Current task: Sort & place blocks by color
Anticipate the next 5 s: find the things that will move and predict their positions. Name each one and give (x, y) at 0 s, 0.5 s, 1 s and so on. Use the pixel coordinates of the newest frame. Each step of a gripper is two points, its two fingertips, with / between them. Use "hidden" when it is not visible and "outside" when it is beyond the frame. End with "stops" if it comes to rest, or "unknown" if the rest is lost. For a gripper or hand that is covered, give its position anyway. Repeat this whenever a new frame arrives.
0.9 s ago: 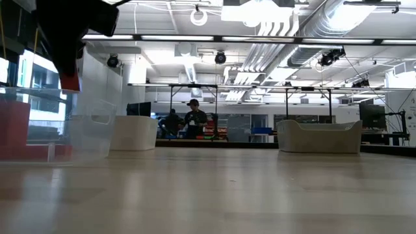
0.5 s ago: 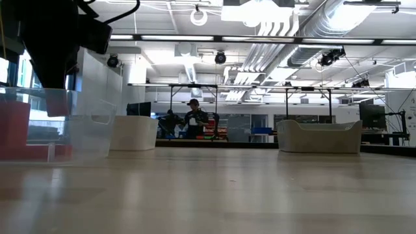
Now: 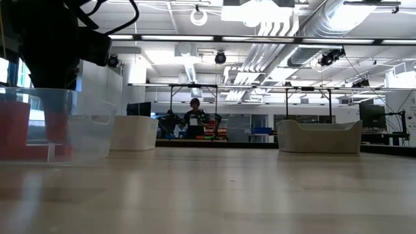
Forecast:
red block: (57, 128) (86, 151) stops
robot's left gripper: (76, 116)/(76, 116) (81, 111)/(82, 108) (114, 43)/(113, 38) (116, 34)/(114, 29) (109, 43)/(106, 38) (103, 52)/(100, 48) (105, 55)/(102, 51) (105, 55)/(102, 51) (105, 55)/(102, 51) (104, 61)/(101, 58) (104, 61)/(101, 59)
robot's right gripper: outside outside outside outside outside outside outside outside (334, 18)/(328, 31) (333, 55)/(327, 66) (335, 73)/(329, 82)

